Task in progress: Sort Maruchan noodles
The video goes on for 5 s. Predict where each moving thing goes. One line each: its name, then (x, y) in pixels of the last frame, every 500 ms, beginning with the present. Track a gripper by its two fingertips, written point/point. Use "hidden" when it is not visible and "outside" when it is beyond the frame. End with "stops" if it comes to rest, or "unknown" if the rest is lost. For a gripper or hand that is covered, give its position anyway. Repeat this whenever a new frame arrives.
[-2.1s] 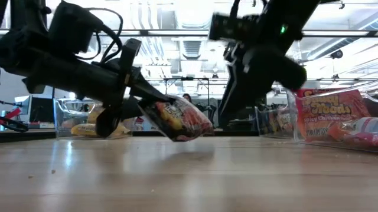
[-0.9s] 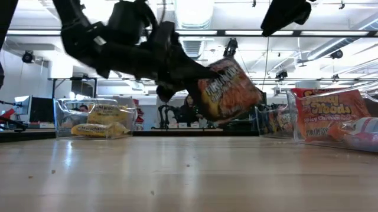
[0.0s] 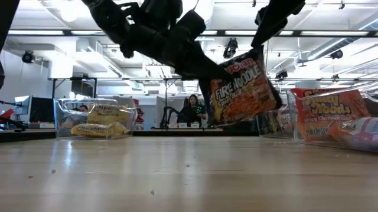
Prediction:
black and orange Fire Noodle packet: (240, 88) (249, 76) (254, 70) (259, 72) (262, 72) (271, 70) (289, 72) (304, 78) (303, 91) (302, 106) (302, 108)
robot's left gripper: (226, 76)/(226, 74) (235, 58)/(235, 56) (237, 54)/(237, 51) (238, 54)/(238, 50) (235, 59)/(238, 55) (227, 48)/(231, 45) (224, 56)/(229, 54) (222, 60)/(227, 59) (222, 62)/(227, 60) (221, 65)/(225, 64) (220, 65)/(225, 64)
robot's right gripper: (257, 46)/(252, 55) (252, 56)/(246, 63) (252, 62)/(248, 66) (256, 65)/(253, 67) (256, 69)/(254, 70) (269, 75)/(268, 75) (293, 69)/(292, 68) (294, 76)/(293, 76) (295, 88)/(294, 89) (302, 102)/(302, 102) (300, 102)/(299, 102)

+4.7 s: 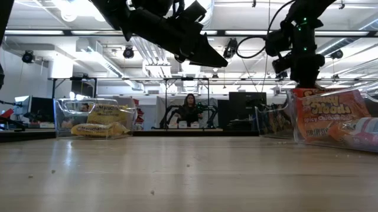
black and orange Fire Noodle packet: (304, 110) (301, 107) (298, 115) stops
yellow Maruchan ramen packet: hidden hidden hidden hidden hidden hidden hidden hidden hidden (99, 124) (150, 125)
yellow Maruchan ramen packet: hidden hidden hidden hidden hidden hidden hidden hidden (5, 131) (106, 135) (165, 134)
robot's left gripper: (221, 65)/(225, 64) (220, 65)/(225, 64) (219, 68)/(224, 66) (193, 91)/(201, 92) (195, 88)/(202, 88) (149, 93)/(156, 95) (57, 64)/(40, 47) outside outside (57, 109)/(46, 120) (147, 110)/(148, 118)
robot's right gripper: (304, 104)/(303, 105) (296, 99)/(295, 100) (298, 102)/(297, 101) (275, 81)/(277, 85) (277, 62)/(275, 69) (233, 21)/(232, 34) outside/(234, 12) (236, 4)/(233, 20) (235, 13)/(232, 28) (234, 12)/(232, 27) (224, 43)/(224, 57)

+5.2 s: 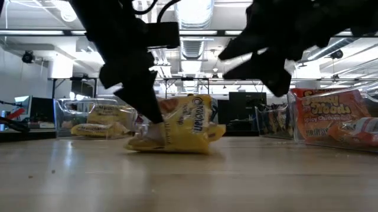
yellow Maruchan ramen packet: (175, 125) (181, 124) (182, 124) (184, 125) (185, 125) (184, 122) (184, 118) (181, 108) (170, 77) (166, 58) (156, 68)
yellow Maruchan ramen packet: (184, 133) (189, 128) (190, 128) (190, 129) (190, 130) (194, 133) stops
robot's left gripper: (157, 117)/(159, 124) (158, 128)/(159, 136) (156, 133)/(158, 141) (158, 133)/(161, 140) (168, 125)/(174, 132) (169, 109)/(175, 113) (168, 101)/(174, 104) (139, 74)/(143, 74) (73, 101)/(72, 106) (66, 96)/(67, 99) (83, 71)/(90, 70)
robot's right gripper: (218, 72)/(221, 86) (213, 101)/(221, 116) (203, 122)/(214, 135) (193, 123)/(204, 135) (188, 127)/(198, 137) (184, 119)/(193, 130) (186, 120)/(192, 127) (184, 117)/(188, 122) (170, 79)/(174, 81) (171, 65)/(174, 67) (159, 74)/(161, 74)

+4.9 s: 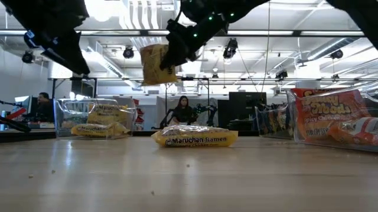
yellow Maruchan ramen packet: (158, 65) (158, 77) (179, 82) (195, 85) (201, 86) (208, 87) (197, 86) (186, 79) (185, 78) (181, 79) (160, 77)
robot's left gripper: (82, 74)/(88, 73) (90, 61)/(100, 60) (127, 63)/(133, 54) (142, 75)/(149, 64) (161, 65)/(167, 58) (181, 66)/(187, 59) (183, 67)/(188, 60) (183, 72)/(189, 66) (184, 72)/(187, 69) (183, 74)/(186, 71) (155, 67)/(158, 65)
robot's right gripper: (162, 72)/(165, 72) (156, 84)/(158, 84) (187, 85)/(186, 87) (203, 80)/(201, 83) (217, 79)/(213, 83) (222, 87)/(216, 90) (213, 88)/(207, 90) (199, 83)/(193, 83) (198, 81)/(191, 82) (209, 53)/(204, 54) (218, 42)/(214, 44)

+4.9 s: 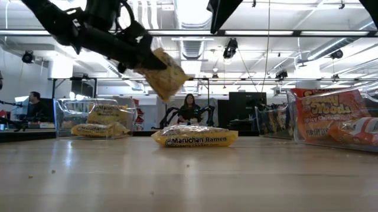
yellow Maruchan ramen packet: (164, 74) (146, 86) (128, 99) (110, 111) (111, 112) stops
robot's left gripper: (162, 69)/(166, 68) (115, 82)/(120, 83) (107, 92)/(112, 92) (108, 100)/(114, 99) (106, 95)/(115, 98) (91, 93)/(101, 97) (117, 84)/(124, 83) (133, 77)/(137, 72) (142, 90)/(147, 86) (145, 87)/(150, 83) (139, 95)/(144, 88)
robot's right gripper: (216, 38)/(212, 40) (240, 72)/(235, 73) (241, 88)/(236, 89) (236, 88)/(231, 88) (236, 87)/(231, 88) (236, 87)/(231, 88) (221, 102)/(216, 104) (211, 125)/(208, 125) (211, 125)/(213, 124) (220, 142)/(221, 141) (232, 157)/(233, 156)

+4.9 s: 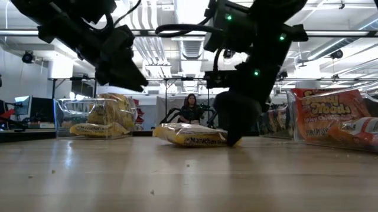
yellow Maruchan ramen packet: (196, 135) (196, 135) (194, 135) (190, 133) (189, 132) (182, 132) (177, 132) (184, 133) (180, 134) stops
robot's left gripper: (143, 90)/(147, 85) (135, 103)/(140, 94) (139, 97)/(144, 87) (138, 102)/(144, 87) (149, 129)/(160, 112) (155, 134)/(165, 116) (158, 134)/(169, 116) (161, 136)/(173, 117) (156, 140)/(168, 121) stops
robot's right gripper: (231, 154)/(232, 153) (219, 130)/(220, 129) (226, 141)/(227, 140) (228, 154)/(229, 153) (225, 155)/(226, 154) (220, 154)/(221, 153) (210, 149)/(211, 148) (207, 145)/(207, 145) (209, 150)/(209, 150) (201, 116)/(201, 116) (196, 141)/(196, 141)

